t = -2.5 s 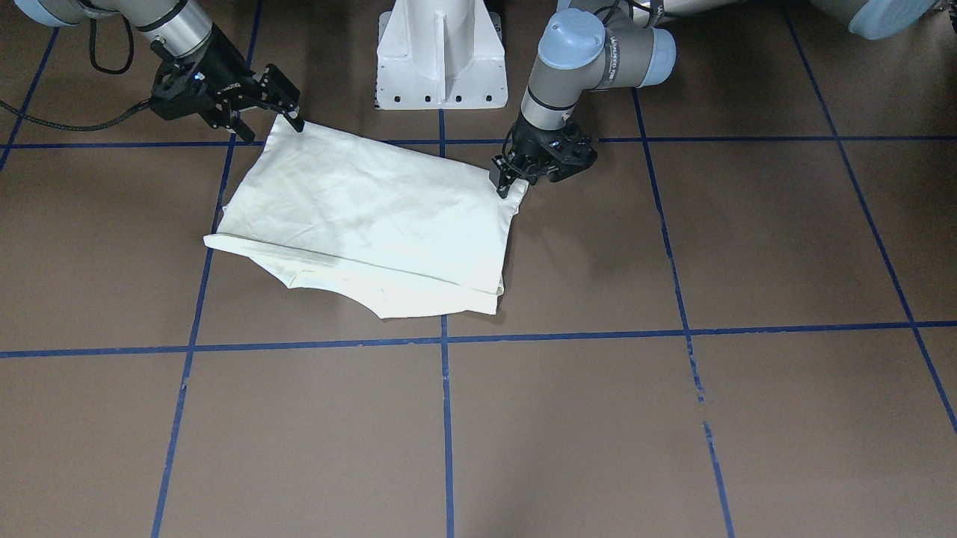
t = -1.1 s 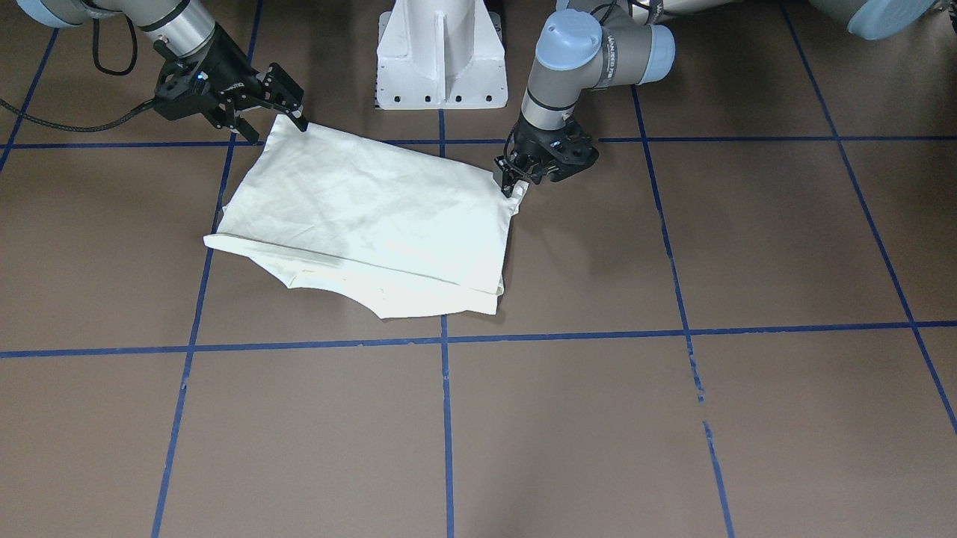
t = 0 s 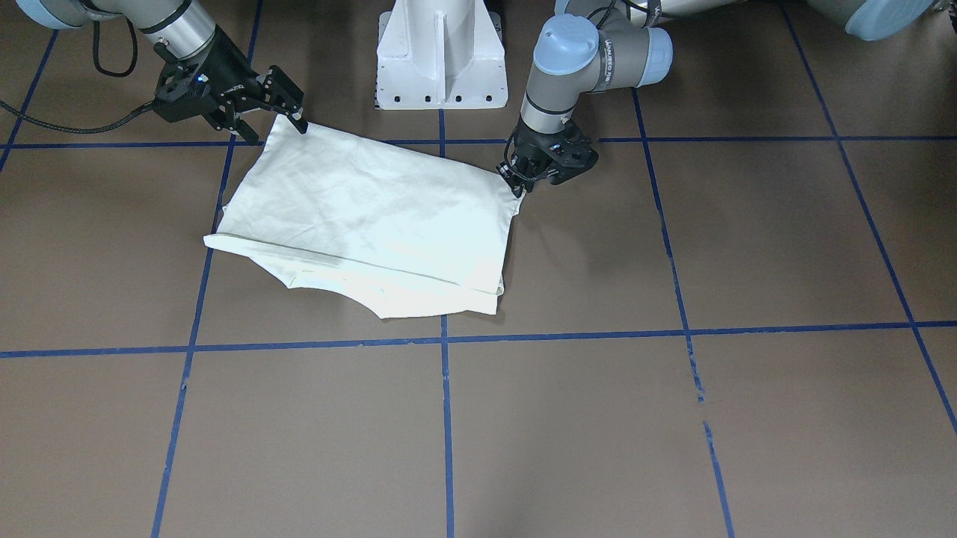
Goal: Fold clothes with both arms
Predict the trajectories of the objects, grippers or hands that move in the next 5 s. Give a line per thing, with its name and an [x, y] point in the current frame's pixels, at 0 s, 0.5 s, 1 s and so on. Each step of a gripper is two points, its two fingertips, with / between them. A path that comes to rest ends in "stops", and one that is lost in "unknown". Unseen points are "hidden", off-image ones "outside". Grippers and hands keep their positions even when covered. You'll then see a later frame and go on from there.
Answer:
white shirt: [374, 223] [398, 240] [421, 257] [438, 278] [446, 298] stops
robot's left gripper: [521, 192]/[517, 194] [529, 205]/[528, 205] [570, 283]/[569, 284] [566, 380]/[565, 380] [546, 418]/[545, 418] [538, 428]/[537, 429] [570, 431]/[533, 439] [620, 368]/[560, 375] [636, 277]/[574, 278] [634, 250]/[573, 249] [628, 249]/[568, 249]
robot's right gripper: [305, 132]/[260, 143] [304, 132]/[259, 144] [299, 135]/[254, 146] [293, 140]/[247, 151] [292, 141]/[246, 151] [294, 140]/[248, 151] [304, 152]/[257, 162] [343, 173]/[292, 176] [383, 173]/[332, 174] [395, 181]/[346, 180] [392, 187]/[344, 185]

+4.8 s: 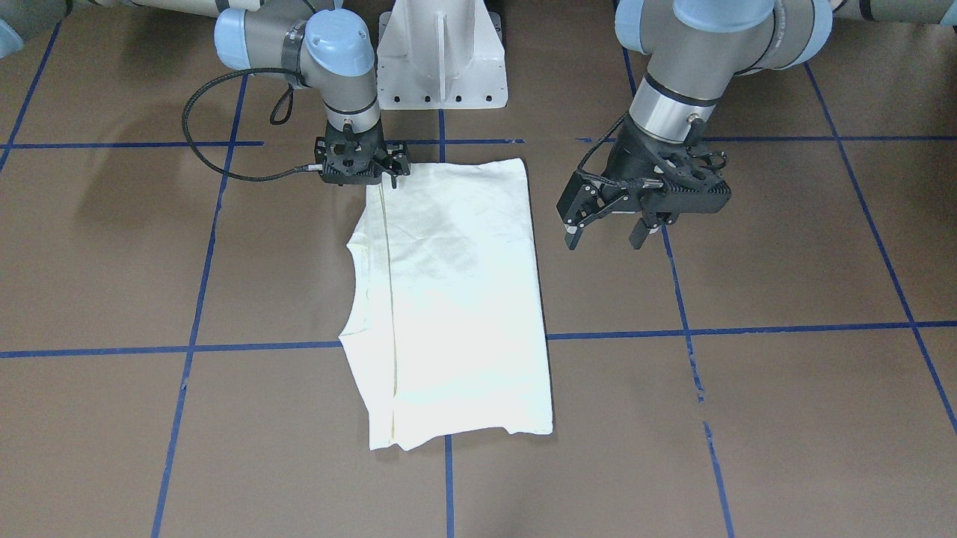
robot's left gripper: [630, 249]/[569, 248] [627, 249]/[566, 249] [620, 246]/[561, 245] [618, 246]/[559, 245] [607, 241]/[548, 240] [603, 239]/[546, 239] [560, 199]/[515, 212] [525, 162]/[492, 183] [520, 158]/[492, 177] [515, 165]/[499, 176] [509, 170]/[508, 171]
robot's right gripper: [394, 185]/[345, 183] [389, 189]/[342, 186] [380, 190]/[332, 185] [371, 194]/[323, 187] [348, 209]/[298, 201] [348, 217]/[296, 209] [375, 198]/[321, 197] [387, 175]/[332, 178] stops

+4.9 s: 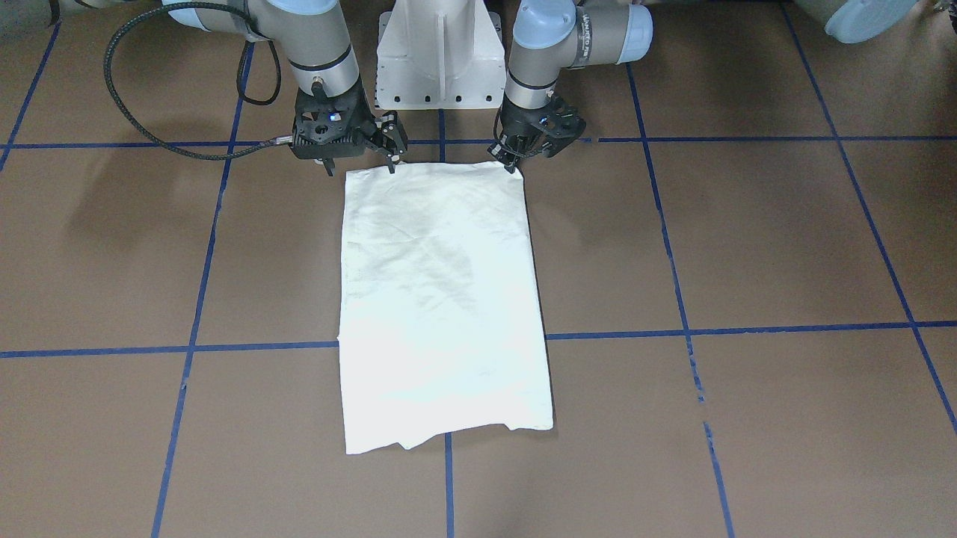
white shirt: [443, 300] [444, 294] [444, 291] [444, 291] [444, 291] [444, 291] [444, 291] [444, 291] [444, 291] [445, 279] [446, 257]
robot's left gripper: [510, 171]/[509, 172] [513, 159]/[512, 159] [515, 155]/[513, 155] [514, 155]/[513, 155] [513, 155]/[512, 155] [512, 154]/[511, 155] [512, 155]/[511, 155] [512, 155]/[511, 155] [512, 155]/[511, 156] [512, 156]/[511, 156] [508, 146]/[507, 147]
robot's right gripper: [391, 170]/[336, 173] [394, 169]/[340, 167] [408, 160]/[361, 147] [418, 175]/[378, 158] [408, 180]/[372, 161] [404, 182]/[368, 162] [403, 184]/[367, 164] [401, 185]/[370, 168] [398, 185]/[378, 173] [391, 183]/[389, 182] [394, 180]/[392, 179]

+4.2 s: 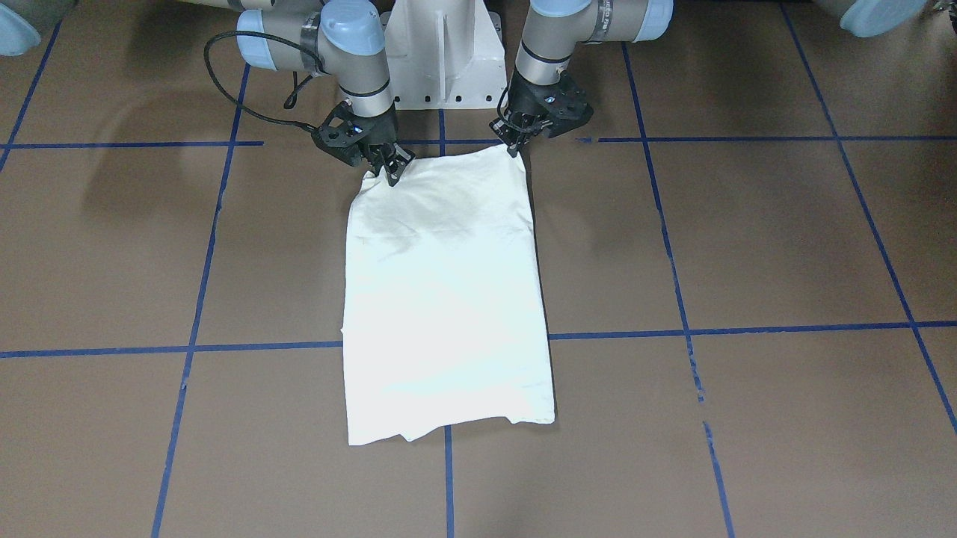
white shirt: [444, 291] [445, 269] [446, 246] [447, 233] [448, 242] [449, 251] [450, 261] [449, 273] [449, 281] stops
robot's left gripper: [512, 156]/[511, 156] [511, 155]/[510, 155] [504, 132]/[503, 132] [512, 83]/[511, 83] [510, 78]/[509, 78] [516, 149]/[515, 150] [522, 266]/[521, 267] [555, 308]/[527, 316] [565, 296]/[516, 299] [534, 285]/[494, 281] [519, 279]/[480, 272]
robot's right gripper: [394, 183]/[384, 178] [392, 183]/[390, 182] [394, 167]/[392, 166] [384, 107]/[382, 106] [391, 116]/[389, 115] [391, 197]/[389, 196] [400, 290]/[397, 289] [386, 337]/[365, 325] [352, 351]/[304, 331] [303, 346]/[248, 330] [293, 344]/[237, 328]

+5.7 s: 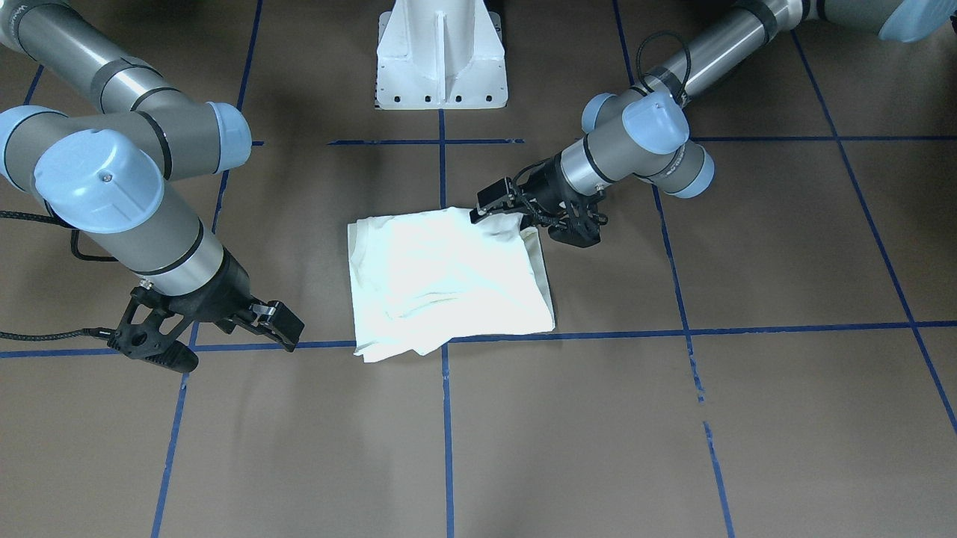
robot's left gripper: [508, 232]/[470, 222] [495, 204]/[458, 191] [483, 193]/[447, 179] [499, 173]/[464, 158] [540, 182]/[503, 167] [687, 258]/[639, 245] [915, 291]/[845, 284] outside outside outside outside
robot's right gripper: [293, 345]/[236, 329] [293, 345]/[236, 329] [290, 347]/[234, 330] [285, 349]/[229, 332] [260, 334]/[201, 323] [160, 319]/[96, 316] [10, 296]/outside outside outside outside outside

